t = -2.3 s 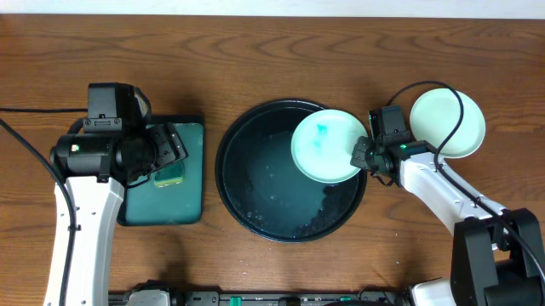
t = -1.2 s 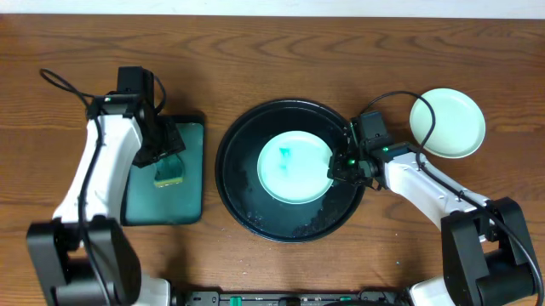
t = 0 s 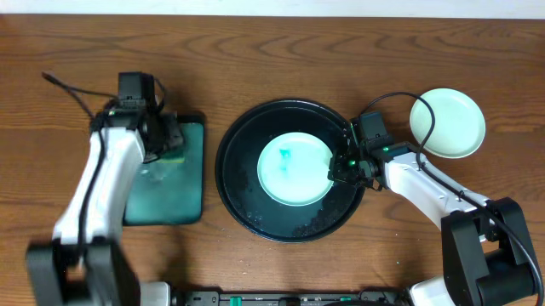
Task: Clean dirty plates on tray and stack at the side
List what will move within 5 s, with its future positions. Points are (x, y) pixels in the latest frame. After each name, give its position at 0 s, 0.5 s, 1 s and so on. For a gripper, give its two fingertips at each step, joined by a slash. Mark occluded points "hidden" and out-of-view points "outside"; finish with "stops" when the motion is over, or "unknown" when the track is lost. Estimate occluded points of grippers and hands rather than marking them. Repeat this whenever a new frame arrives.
pale green plate: (295, 169) (295, 169) (295, 169) (292, 171) (287, 173) stops
green and yellow sponge: (170, 143) hidden hidden hidden (250, 146) (269, 163) (275, 172) (273, 169) (270, 166) (290, 172) (286, 163)
robot's left gripper: (166, 138)/(168, 138) (156, 122)/(158, 121) (149, 120)/(151, 119) (195, 135)/(197, 135) (249, 148)/(251, 148) (270, 171)/(271, 171) (304, 177)/(305, 177) (282, 167)/(284, 167) (262, 171)/(264, 171) (296, 183)/(297, 182) (278, 167)/(280, 166)
robot's right gripper: (331, 173)/(331, 173) (331, 173)/(331, 173) (331, 173)/(331, 173) (331, 173)/(331, 173) (322, 177)/(322, 177) stops

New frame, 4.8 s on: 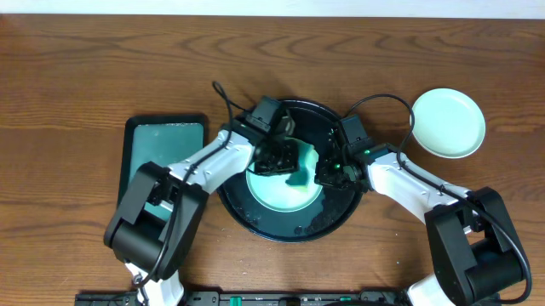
pale green plate: (284, 174) (284, 174) (284, 174) (284, 174) (284, 174) (278, 174) (268, 165) (277, 159) (290, 155) (310, 155) (324, 140)
green and yellow sponge: (297, 165) (269, 161) (217, 152) (186, 163) (181, 166) stops
robot's left gripper: (295, 167)/(296, 167) (262, 167)/(264, 166) (213, 152)/(215, 152) (173, 162)/(175, 161) (163, 172)/(189, 157) (149, 161)/(182, 142) (151, 170)/(185, 151) stops
robot's right gripper: (320, 178)/(320, 178) (320, 178)/(320, 178) (320, 178)/(320, 178) (319, 178)/(319, 178) (319, 178)/(319, 178) (312, 181)/(312, 181) (298, 178)/(298, 178) (299, 153)/(299, 153) (327, 152)/(327, 152) (348, 141)/(348, 141) (346, 127)/(346, 127)

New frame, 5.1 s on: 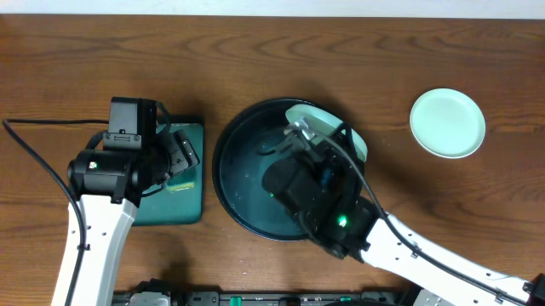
pale green plate: (326, 136) (338, 128) (339, 128) (321, 130) (299, 143) (339, 136) (433, 114) (460, 128) (449, 122) stops
robot's left gripper: (154, 169)/(188, 150) (154, 169)/(188, 150) (154, 169)/(188, 150) (154, 169)/(188, 150) (154, 170)/(188, 151) (154, 170)/(188, 151) (154, 170)/(188, 150) (154, 169)/(188, 149) (154, 169)/(188, 149) (148, 160)/(182, 141) (121, 178)/(162, 162)
robot's right gripper: (346, 125)/(346, 125) (351, 122)/(351, 122) (351, 121)/(351, 121) (336, 123)/(336, 123) (317, 143)/(317, 143) (364, 132)/(364, 132) (467, 146)/(467, 146) (483, 157)/(483, 159) (480, 139)/(481, 142) (455, 126)/(462, 136) (424, 101)/(462, 116)

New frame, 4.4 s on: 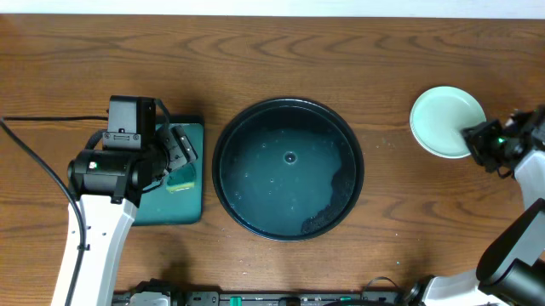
robot's left gripper: (150, 164)/(184, 145) (128, 166)/(167, 149) (103, 251)/(149, 242) (104, 272)/(150, 263) stops
robot's right gripper: (462, 130)/(467, 140) (427, 99)/(464, 115) (427, 104)/(466, 119) (429, 105)/(469, 120) (430, 105)/(469, 120) (430, 105)/(469, 120) (430, 104)/(470, 119) (430, 92)/(482, 100) (466, 140)/(532, 147) (421, 163)/(479, 155) (391, 171)/(439, 158)

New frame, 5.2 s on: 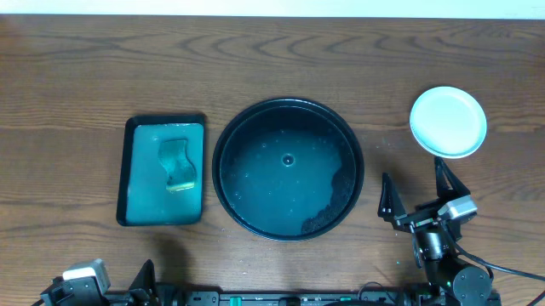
robot's left gripper: (104, 272)/(150, 263) (104, 272)/(150, 263) (104, 272)/(150, 263) (104, 272)/(150, 263) (104, 272)/(150, 263) (104, 272)/(150, 263) (93, 205)/(140, 199) (125, 181)/(165, 178) (140, 174)/(175, 170) (159, 174)/(194, 178) (131, 183)/(164, 172)
robot's right gripper: (387, 173)/(435, 159) (373, 177)/(420, 163) (376, 179)/(422, 169) stops

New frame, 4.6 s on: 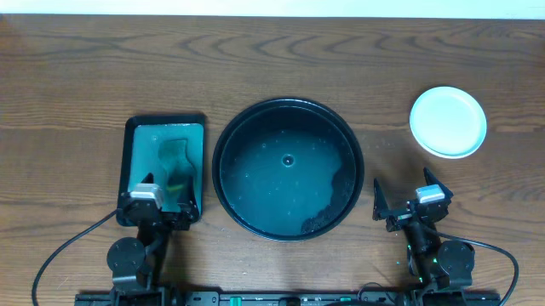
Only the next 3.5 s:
robot's left gripper: (154, 176)/(189, 176) (129, 183)/(163, 172) (127, 182)/(164, 174) (137, 179)/(174, 174) stops

